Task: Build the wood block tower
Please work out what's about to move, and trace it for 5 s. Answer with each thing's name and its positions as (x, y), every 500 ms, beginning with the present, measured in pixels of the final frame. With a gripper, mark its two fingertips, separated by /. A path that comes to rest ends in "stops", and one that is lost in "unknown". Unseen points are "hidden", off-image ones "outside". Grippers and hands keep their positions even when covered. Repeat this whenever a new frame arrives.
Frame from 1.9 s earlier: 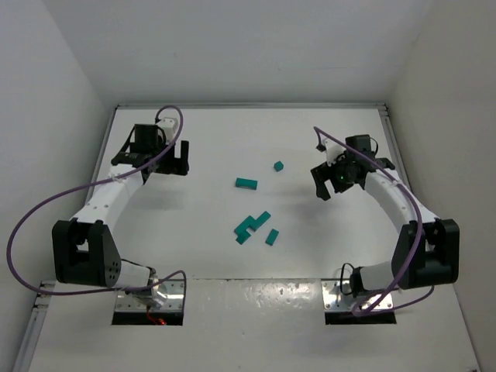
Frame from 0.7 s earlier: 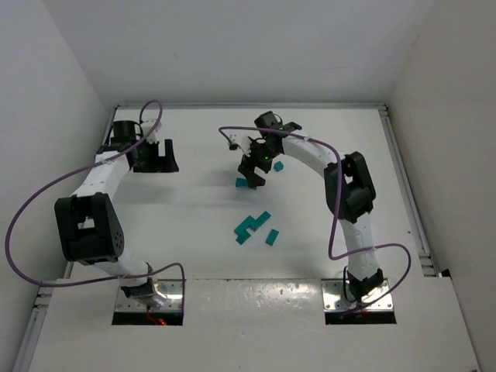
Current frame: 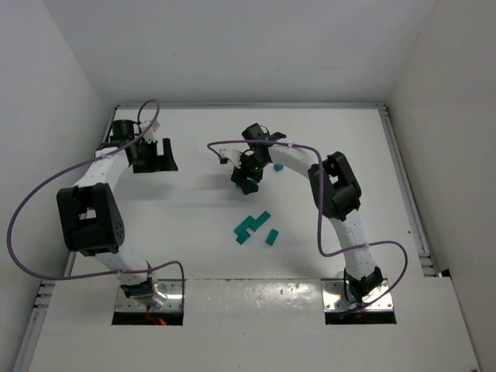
teal arch block: (246, 184) (246, 184) (251, 192) (251, 194) (251, 194) hidden (251, 194) stops
short teal rectangular block: (263, 219) (263, 219) (263, 219) (263, 219) (263, 219) (263, 219) (263, 219) (263, 219) (264, 218) (282, 208) (301, 198)
small teal cube: (254, 225) (254, 225) (254, 225) (254, 225) (254, 225) (254, 225) (254, 225) (254, 225) hidden (304, 226) (320, 227)
robot's left gripper: (155, 170)/(177, 169) (154, 170)/(176, 168) (154, 169)/(176, 168) (154, 169)/(176, 167) (152, 164)/(174, 164) (152, 167)/(174, 170) (143, 163)/(166, 165) (142, 163)/(164, 163) (143, 165)/(164, 165) stops
robot's right gripper: (245, 193)/(247, 177) (247, 191)/(248, 183) (255, 198)/(255, 192) (255, 201)/(255, 190) (254, 188)/(255, 172) (253, 218)/(249, 208) (246, 233)/(238, 218) (247, 236)/(237, 219) (250, 235)/(241, 222) (246, 226)/(241, 218) (244, 226)/(241, 221)

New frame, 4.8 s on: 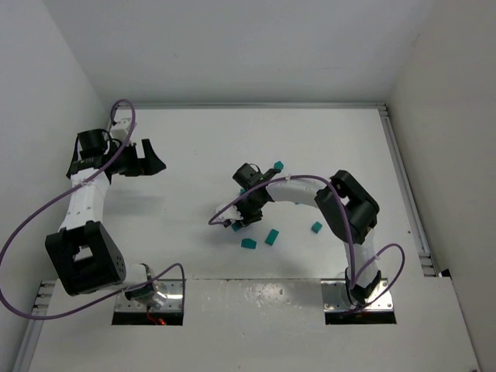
long teal block: (242, 223) (249, 216) (251, 202) (251, 193) stops
small teal cube: (316, 227) (326, 227) stops
robot's left gripper: (144, 166)/(165, 165) (144, 165)/(165, 165) (144, 160)/(165, 161) (149, 153)/(170, 155) (149, 150)/(170, 151) stops
robot's right gripper: (244, 226)/(240, 220) (249, 222)/(247, 216) (261, 200)/(261, 194) (254, 196)/(254, 190) (251, 193)/(251, 188) stops

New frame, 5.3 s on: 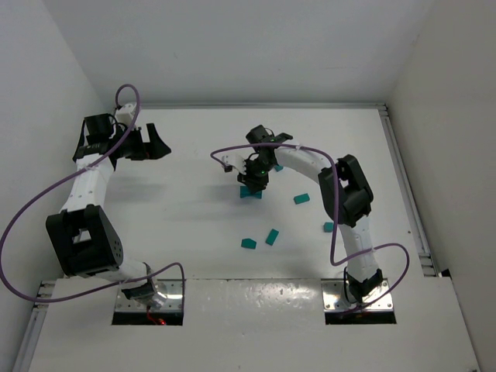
robot's left gripper: (150, 149)/(170, 150) (150, 149)/(170, 150) (150, 149)/(170, 150) (150, 149)/(170, 150) (150, 149)/(170, 150) (150, 149)/(170, 150) (151, 150)/(171, 150) (151, 150)/(171, 150) (149, 150)/(169, 149) (141, 152)/(164, 148) (140, 155)/(162, 149)
robot's right gripper: (251, 192)/(251, 187) (251, 192)/(251, 187) (251, 193)/(251, 187) (252, 195)/(251, 187) (252, 197)/(251, 186) (252, 199)/(251, 188) (252, 199)/(251, 191) (251, 197)/(250, 191) (252, 197)/(252, 191) (258, 201)/(262, 197) (258, 197)/(263, 193)

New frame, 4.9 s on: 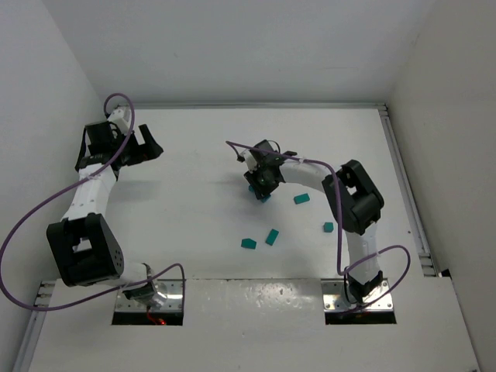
robot's right gripper: (258, 197)/(263, 193) (255, 195)/(261, 192) (254, 196)/(260, 194) (253, 198)/(260, 197) (252, 198)/(258, 198) (246, 199)/(260, 199) (243, 200)/(264, 199) (245, 203)/(265, 200) (247, 192)/(259, 191) (248, 191)/(259, 190) (240, 191)/(264, 189)

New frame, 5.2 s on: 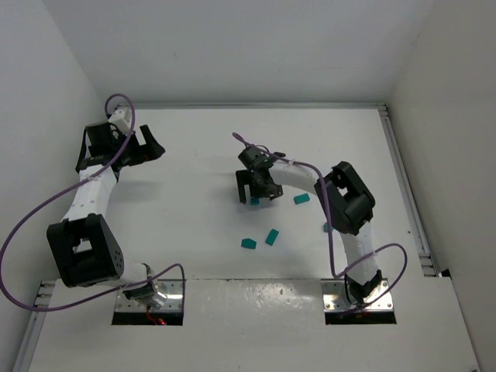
robot's left gripper: (142, 154)/(164, 149) (138, 154)/(161, 150) (148, 157)/(169, 160) (149, 160)/(170, 173) (152, 153)/(174, 168) (150, 153)/(175, 164) stops
robot's right gripper: (245, 202)/(270, 198) (245, 215)/(266, 207) (275, 211)/(276, 208) (264, 214)/(264, 213) (267, 223)/(267, 223) (260, 220)/(260, 217) (259, 225)/(257, 218) (256, 225)/(254, 214) (255, 222)/(252, 209) stops

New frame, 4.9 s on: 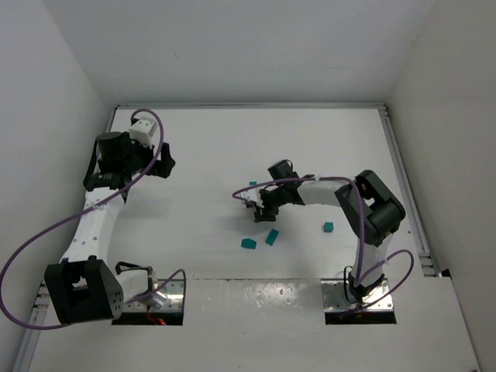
robot's left gripper: (150, 154)/(175, 161) (150, 154)/(175, 162) (150, 153)/(175, 161) (156, 154)/(176, 162) (188, 184)/(199, 187) (177, 189)/(199, 192) (178, 180)/(199, 187) (178, 176)/(200, 184) stops
robot's right gripper: (255, 221)/(252, 208) (256, 221)/(253, 208) (257, 221)/(253, 207) (264, 228)/(262, 220) (279, 208)/(280, 207) (294, 200)/(307, 186) (306, 211)/(305, 193) (304, 195)/(296, 179) (303, 204)/(294, 190) (302, 207)/(295, 195) (301, 204)/(297, 198)

